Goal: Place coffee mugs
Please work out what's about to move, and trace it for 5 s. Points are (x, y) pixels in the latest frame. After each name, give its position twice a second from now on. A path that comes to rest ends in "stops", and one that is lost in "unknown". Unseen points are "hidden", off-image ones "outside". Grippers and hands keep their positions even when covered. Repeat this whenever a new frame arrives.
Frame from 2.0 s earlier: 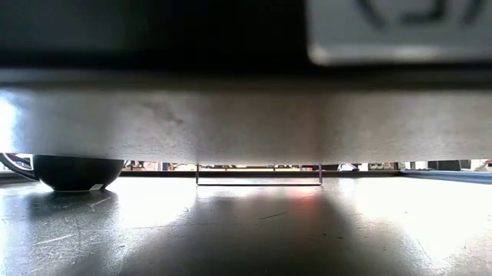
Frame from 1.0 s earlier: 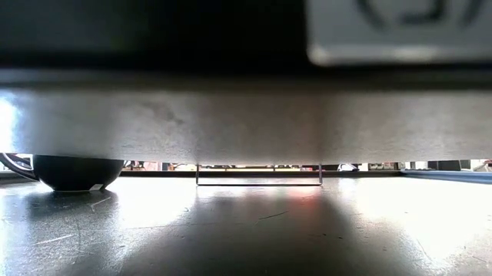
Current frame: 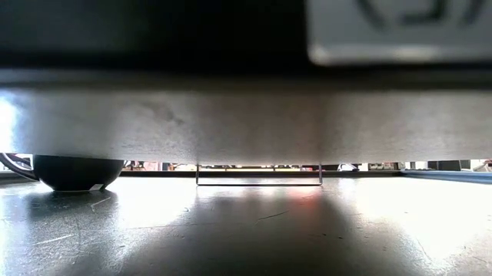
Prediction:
black coffee mug: (78, 163) (78, 163) (78, 163) (78, 163) (78, 163) (78, 163) (78, 158) (78, 150) hidden hidden hidden

